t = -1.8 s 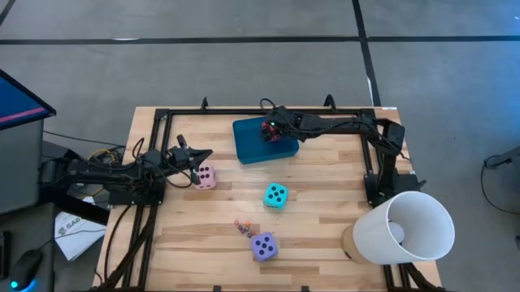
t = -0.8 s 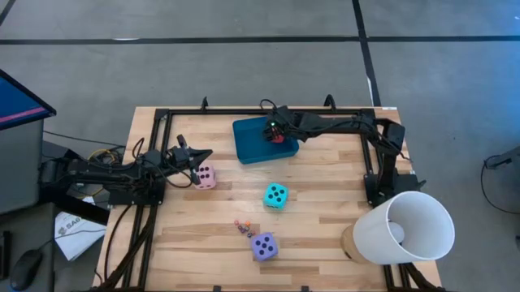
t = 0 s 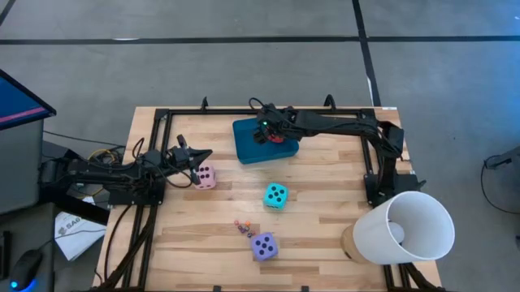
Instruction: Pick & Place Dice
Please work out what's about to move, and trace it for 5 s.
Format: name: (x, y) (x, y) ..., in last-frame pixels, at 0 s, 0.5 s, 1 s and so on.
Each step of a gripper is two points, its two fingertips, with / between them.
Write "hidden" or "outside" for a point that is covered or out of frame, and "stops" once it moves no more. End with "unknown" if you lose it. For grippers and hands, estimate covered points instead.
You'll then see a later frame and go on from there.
robot's right gripper: (259, 130)/(275, 118) (260, 131)/(275, 117) (263, 134)/(274, 123) (273, 133)/(273, 132) (272, 140)/(273, 140) (278, 136)/(278, 136) (284, 131)/(284, 131) (282, 132)/(282, 132) (277, 138)/(277, 138) (276, 140)/(276, 140) (273, 155)/(273, 155)

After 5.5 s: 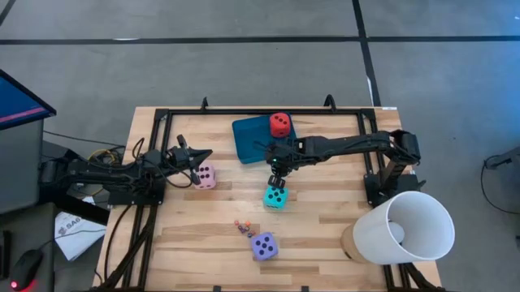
robot's right gripper: (274, 166)/(274, 166) (270, 165)/(270, 164) (269, 178)/(269, 177) (269, 187)/(270, 185) (270, 200)/(273, 185) (275, 194)/(281, 177) (274, 195)/(280, 178) (271, 198)/(278, 181) stops

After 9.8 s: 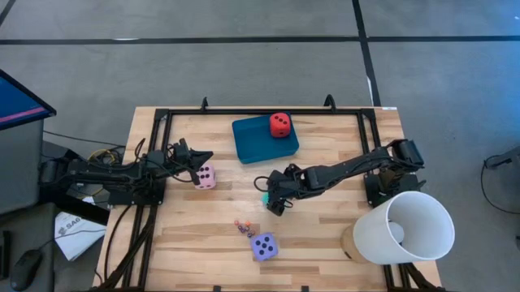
robot's right gripper: (270, 199)/(280, 180) (269, 200)/(279, 182) (268, 197)/(279, 179) (268, 193)/(279, 176) (264, 191)/(276, 174) (261, 190)/(272, 173) (264, 181)/(279, 167) (260, 187)/(275, 172) (259, 180)/(276, 167) (262, 189)/(276, 173) (266, 192)/(280, 177)

